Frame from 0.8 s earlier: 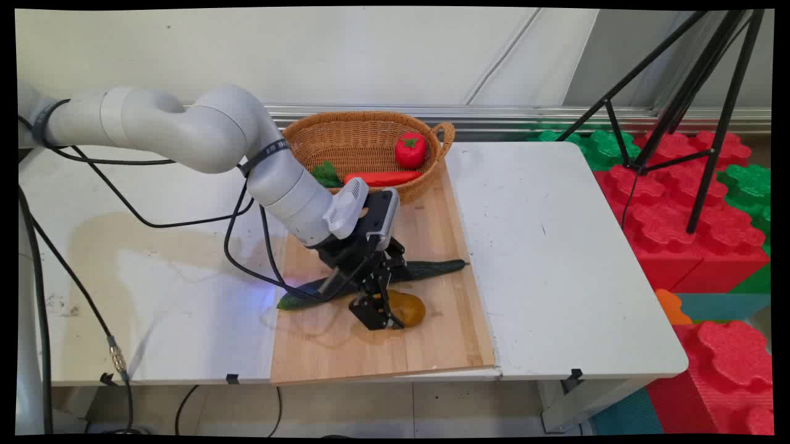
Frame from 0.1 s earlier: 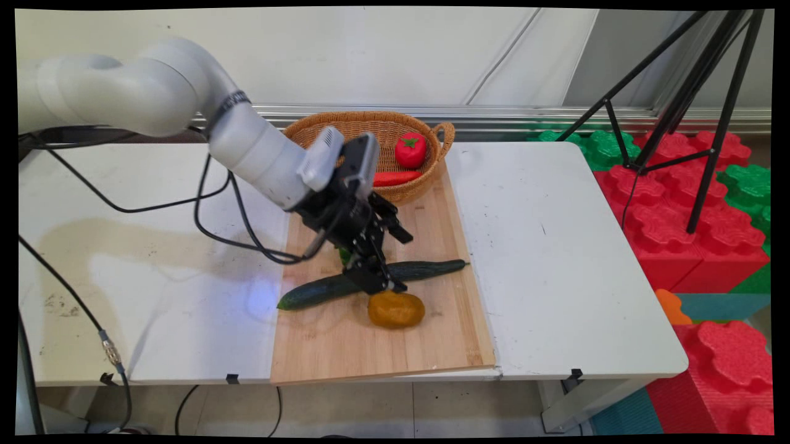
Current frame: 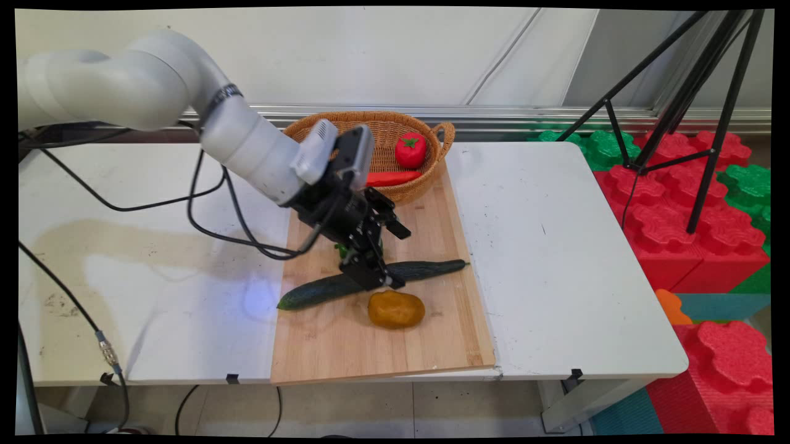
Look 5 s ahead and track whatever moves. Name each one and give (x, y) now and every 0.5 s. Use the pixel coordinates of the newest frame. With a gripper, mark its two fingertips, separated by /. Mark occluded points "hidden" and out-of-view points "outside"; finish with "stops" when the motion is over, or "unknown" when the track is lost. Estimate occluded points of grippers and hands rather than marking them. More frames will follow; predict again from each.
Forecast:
dark green cucumber: (369, 277) (369, 277) (369, 277) (369, 277) (369, 277) (370, 277) (371, 276) (373, 268) (373, 254) (367, 237) (357, 203)
black robot gripper: (402, 285)/(407, 236) (368, 258)/(377, 210) (336, 264)/(343, 216) (320, 290)/(327, 244) (325, 300)/(325, 257) (331, 296)/(332, 264) (336, 287)/(341, 269) (337, 278)/(343, 262) (334, 265)/(341, 249) (326, 248)/(334, 232) (312, 216)/(321, 199)

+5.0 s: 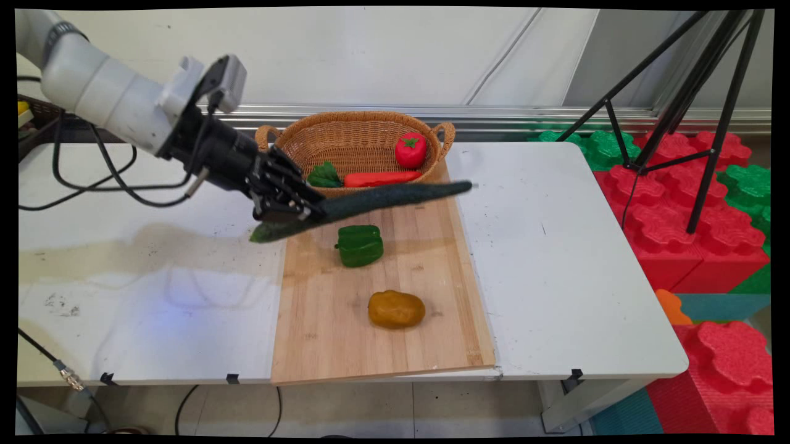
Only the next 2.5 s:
dark green cucumber: (357, 203) (349, 156) (347, 141) (349, 132) (355, 135) (359, 145)
black robot gripper: (312, 216)/(321, 199) (304, 168)/(314, 151) (305, 153)/(314, 136) (310, 142)/(319, 126) (319, 144)/(328, 129) (319, 157)/(330, 132)

